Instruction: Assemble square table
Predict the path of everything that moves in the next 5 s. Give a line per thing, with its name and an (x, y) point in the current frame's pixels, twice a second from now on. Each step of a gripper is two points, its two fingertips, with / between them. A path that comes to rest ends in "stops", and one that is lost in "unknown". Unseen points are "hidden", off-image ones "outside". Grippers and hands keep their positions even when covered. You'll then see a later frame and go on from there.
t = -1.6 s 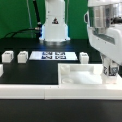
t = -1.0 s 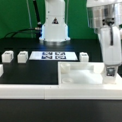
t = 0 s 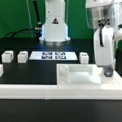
gripper: (111, 65)/(110, 74) (112, 59)/(112, 67) (112, 59)/(112, 68) (106, 49)/(115, 54) (103, 49)/(121, 52) (80, 53)/(100, 52) (81, 56)/(101, 55) (86, 55)/(104, 54) (84, 53)/(101, 53) (80, 55)/(96, 57) (79, 56)/(95, 58)

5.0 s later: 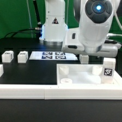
white table leg: (84, 58) (85, 58) (85, 58) (81, 53) (74, 45) (73, 46) (64, 43) (62, 46) (62, 54) (70, 61) (71, 64)
gripper: (79, 56)/(95, 58) (78, 58)/(94, 59) (82, 58)/(89, 59) (82, 58)/(89, 59) (71, 45)/(79, 46) (70, 47)/(78, 47) (57, 41)/(67, 41) (58, 44)/(68, 44) (55, 49)/(66, 49) (65, 59)/(76, 59) (67, 60)/(78, 60)

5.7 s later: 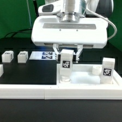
white table leg: (66, 65) (67, 67) (67, 68) (67, 68) (67, 68) (67, 68) (67, 68) (67, 68) (67, 68) (68, 68) (68, 68)
gripper: (62, 61)/(73, 62) (64, 64)/(75, 65) (61, 65)/(78, 66) (57, 64)/(81, 66) (49, 61)/(74, 62) (58, 58)/(83, 57) (56, 63)/(80, 62) (62, 63)/(73, 63) (62, 63)/(70, 65) (67, 63)/(67, 66) (66, 64)/(77, 68)

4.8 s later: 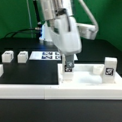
white table leg: (68, 68) (68, 68) (68, 68) (68, 68) (68, 68) (68, 69) (68, 69) (68, 69) (68, 69) (69, 69) (71, 69)
gripper: (65, 62)/(69, 67) (64, 65)/(80, 67) (57, 67)/(80, 65) (63, 67)/(73, 66) (64, 66)/(70, 68) (69, 66)/(70, 69) (63, 66)/(79, 70) (59, 68)/(81, 68) (56, 70)/(80, 66) (62, 68)/(73, 68) (68, 68)/(73, 70)

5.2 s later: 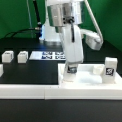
white table leg: (71, 69) (68, 69) (68, 69) (68, 69) (68, 69) (68, 69) (68, 70) stops
gripper: (71, 68)/(73, 71) (68, 67)/(73, 73) (58, 68)/(77, 71) (53, 70)/(78, 69) (60, 70)/(71, 70) (62, 68)/(68, 71) (64, 68)/(62, 72) (64, 66)/(69, 70) (58, 67)/(74, 70) (60, 68)/(79, 70) (64, 69)/(72, 70)

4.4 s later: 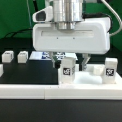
white square tabletop: (90, 77) (90, 77) (89, 77) (89, 77) (89, 77) (89, 77) (89, 77) (90, 77) (90, 76) (89, 74) (89, 74)
gripper: (58, 68)/(81, 70) (64, 69)/(73, 70) (66, 68)/(68, 71) (69, 68)/(66, 71) (69, 67)/(69, 73) (62, 69)/(78, 72) (62, 69)/(81, 69) (63, 69)/(71, 70) (67, 67)/(68, 71) (70, 66)/(66, 71) (71, 65)/(64, 73)

